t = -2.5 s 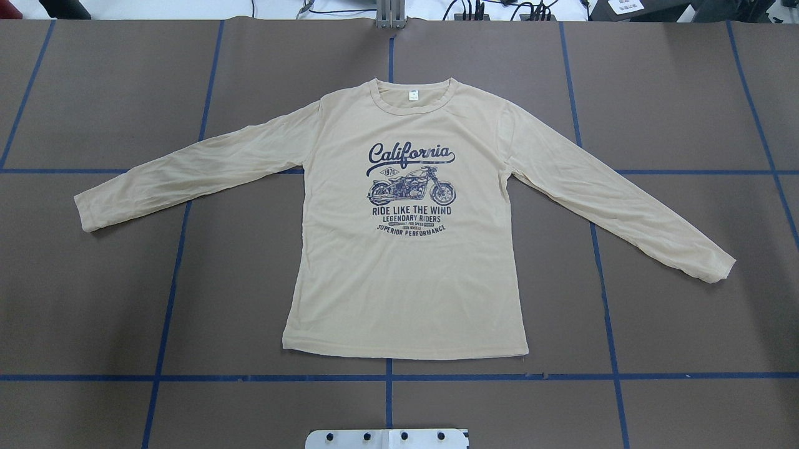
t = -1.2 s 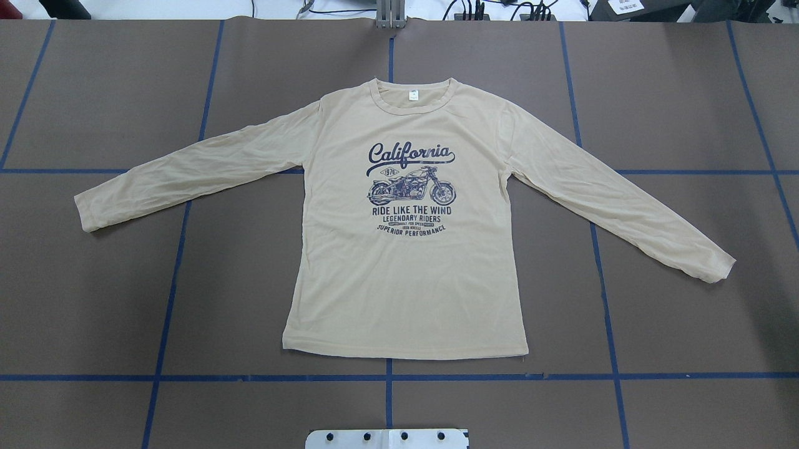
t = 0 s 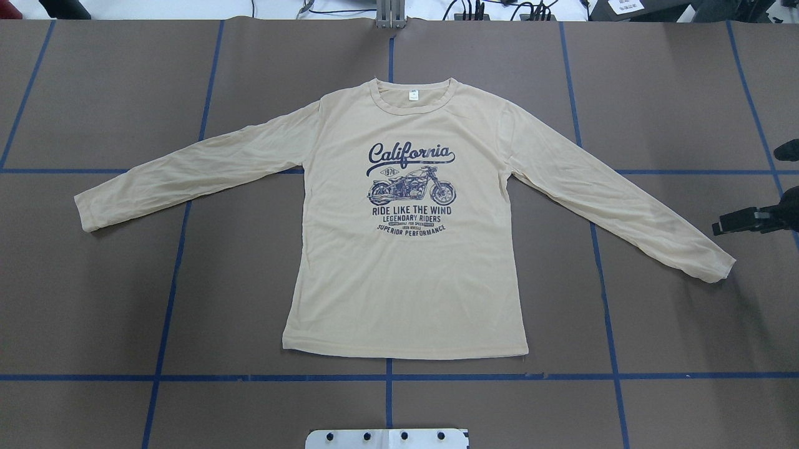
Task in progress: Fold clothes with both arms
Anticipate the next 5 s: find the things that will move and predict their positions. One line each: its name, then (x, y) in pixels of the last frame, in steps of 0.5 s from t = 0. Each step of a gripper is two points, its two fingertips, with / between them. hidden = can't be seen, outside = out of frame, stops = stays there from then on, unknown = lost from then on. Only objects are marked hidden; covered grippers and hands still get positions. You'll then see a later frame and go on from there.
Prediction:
robot's right gripper: (712, 232)/(756, 231) (695, 251)/(740, 252) (697, 262)/(742, 263) (696, 269)/(739, 269) (697, 272)/(731, 272) (697, 277)/(728, 278) (698, 278)/(728, 279) (703, 279)/(720, 279) (708, 274)/(710, 274) (701, 248)/(703, 248) (675, 192)/(677, 192)

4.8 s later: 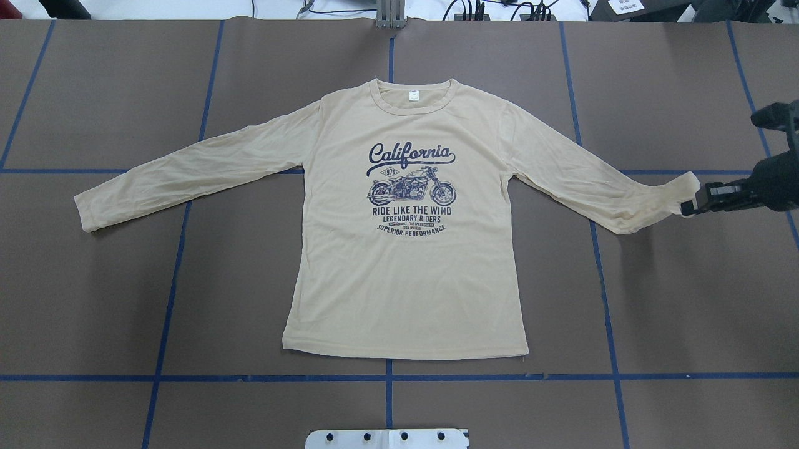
cream long-sleeved shirt: (407, 213) (403, 211) (393, 211) (390, 212) stops
robot's left gripper: outside outside outside outside outside outside outside outside outside (5, 135)/(53, 136) (67, 182)/(113, 178)
robot's right gripper: (685, 212)/(687, 212) (653, 156)/(655, 156) (513, 83)/(515, 84) (405, 103)/(407, 103) (390, 127)/(391, 127) (371, 146)/(373, 146) (342, 164)/(344, 163) (318, 171)/(348, 162) (313, 169)/(360, 159) (353, 154)/(403, 146) (448, 160)/(500, 154)

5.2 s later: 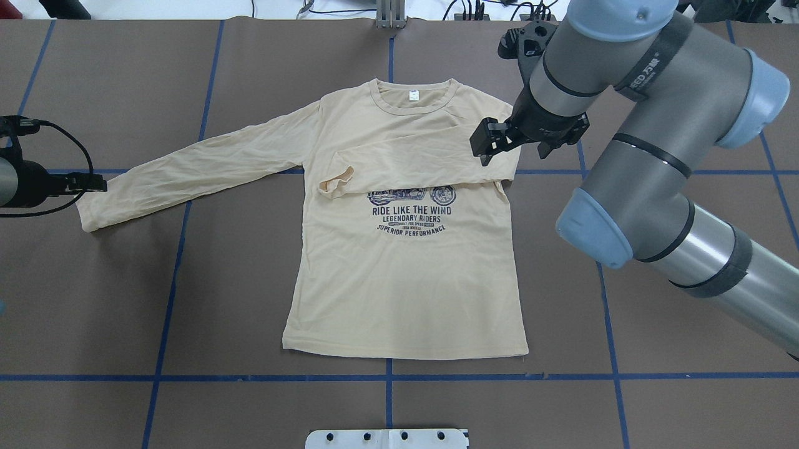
robot's left gripper: (58, 191)/(104, 187) (53, 199)/(98, 196) (67, 210)/(110, 207) (75, 214)/(111, 212) (84, 214)/(107, 213) (77, 218)/(98, 217) (72, 223)/(94, 222) (77, 224)/(99, 223) (80, 228)/(103, 227) (84, 228)/(102, 227) (95, 227)/(96, 227)
robot's right gripper: (483, 161)/(536, 155) (499, 160)/(553, 153) (503, 160)/(557, 153) stops

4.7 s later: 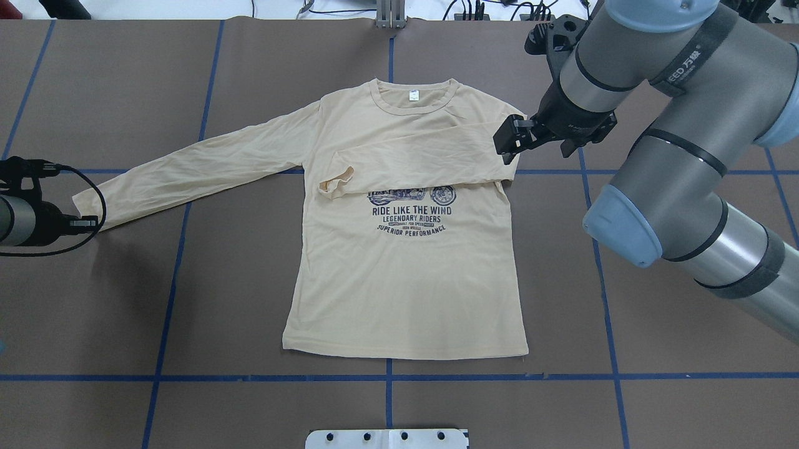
cream long-sleeved shirt: (385, 215) (385, 215) (386, 214) (388, 213) (395, 214) (401, 215) stops
robot's left gripper: (91, 228)/(95, 228) (102, 227)/(103, 227) (116, 200)/(116, 200) (161, 123)/(161, 123) (277, 63)/(278, 62) (387, 96)/(388, 95) (418, 113)/(419, 112) (424, 143)/(425, 143) (444, 141)/(461, 133) (420, 158)/(460, 141) (370, 177)/(412, 160)
robot's right gripper: (507, 160)/(560, 153) (510, 160)/(564, 154) (547, 179)/(601, 173) (594, 202)/(650, 197) (639, 228)/(697, 224) (653, 227)/(711, 223) (652, 225)/(710, 221) (645, 220)/(702, 216) (641, 217)/(697, 214) (632, 211)/(687, 207) (600, 207)/(652, 207)

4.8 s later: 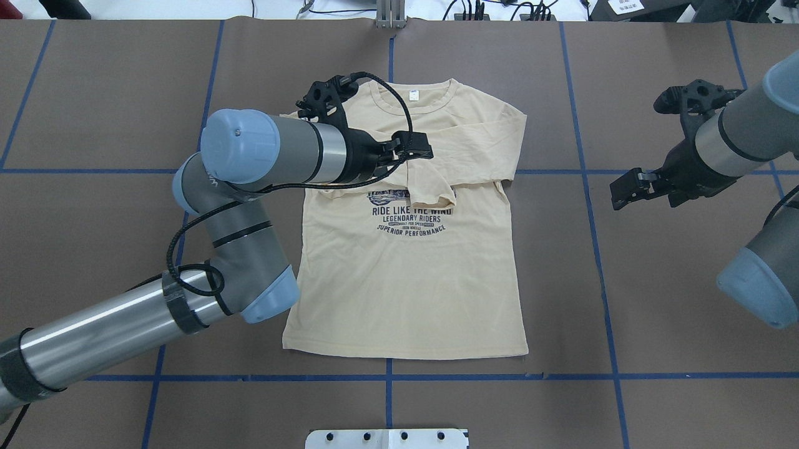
robot's left gripper: (390, 169)/(430, 153) (320, 197)/(364, 180) (294, 208)/(339, 191) (295, 209)/(340, 192) (294, 207)/(340, 191) (292, 206)/(338, 189) (292, 206)/(337, 190) (292, 207)/(338, 190) (292, 207)/(337, 191) (281, 222)/(327, 206) (270, 291)/(316, 279)
robot's right gripper: (616, 205)/(669, 202) (558, 229)/(607, 232) (512, 291)/(559, 292) (503, 328)/(550, 327) (496, 350)/(542, 347) (493, 353)/(534, 351) (499, 353)/(533, 352) (506, 354)/(528, 353) (517, 354)/(518, 354) (511, 347)/(511, 347) (503, 337)/(503, 337)

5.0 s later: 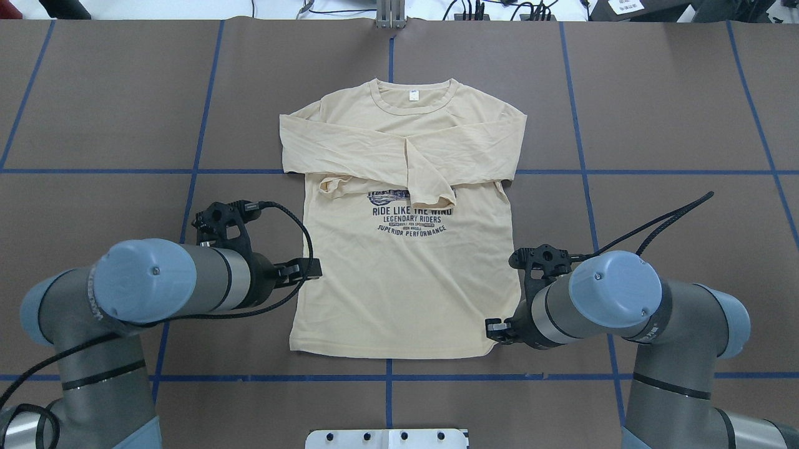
cream long-sleeved shirt: (406, 217) (406, 216) (405, 215) (404, 215) (404, 215) (404, 215) (404, 227) (403, 252) (402, 250) (401, 226) (401, 202)
robot's left gripper: (269, 286)/(316, 274) (278, 337)/(324, 323) (278, 340)/(318, 327) (283, 339)/(315, 329) (287, 338)/(313, 330) (300, 333)/(301, 333) (297, 337)/(298, 337) (299, 375)/(300, 375) (300, 392)/(301, 392) (292, 307)/(292, 306) (277, 189)/(278, 189)
robot's right gripper: (504, 338)/(505, 338) (495, 324)/(496, 324) (496, 321)/(497, 321) (497, 318)/(498, 318) (499, 316)/(499, 317) (499, 316)/(500, 316) (501, 322)/(502, 322) (519, 371)/(520, 371) (532, 380)/(533, 380) (546, 263)/(547, 263) (540, 162)/(541, 162)

